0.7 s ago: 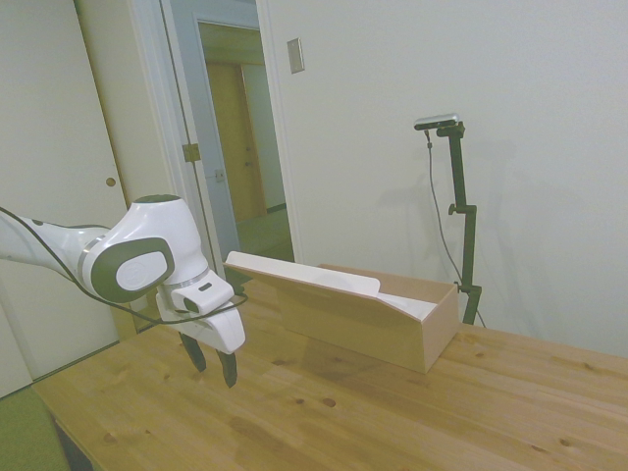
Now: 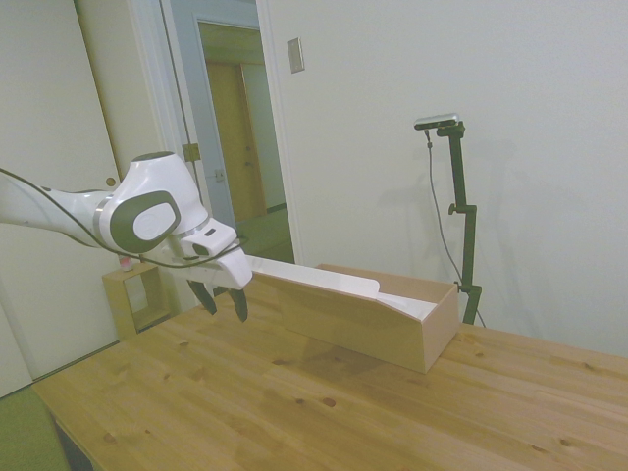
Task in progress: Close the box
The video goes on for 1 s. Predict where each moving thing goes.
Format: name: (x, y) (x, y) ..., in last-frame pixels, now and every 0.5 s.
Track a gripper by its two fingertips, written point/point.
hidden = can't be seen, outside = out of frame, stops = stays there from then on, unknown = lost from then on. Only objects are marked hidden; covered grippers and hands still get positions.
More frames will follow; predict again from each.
cardboard box with hinged lid: (353, 308) (355, 300) (361, 290)
gripper: (245, 316)/(217, 309) (281, 269)/(253, 267) (319, 245)/(292, 244)

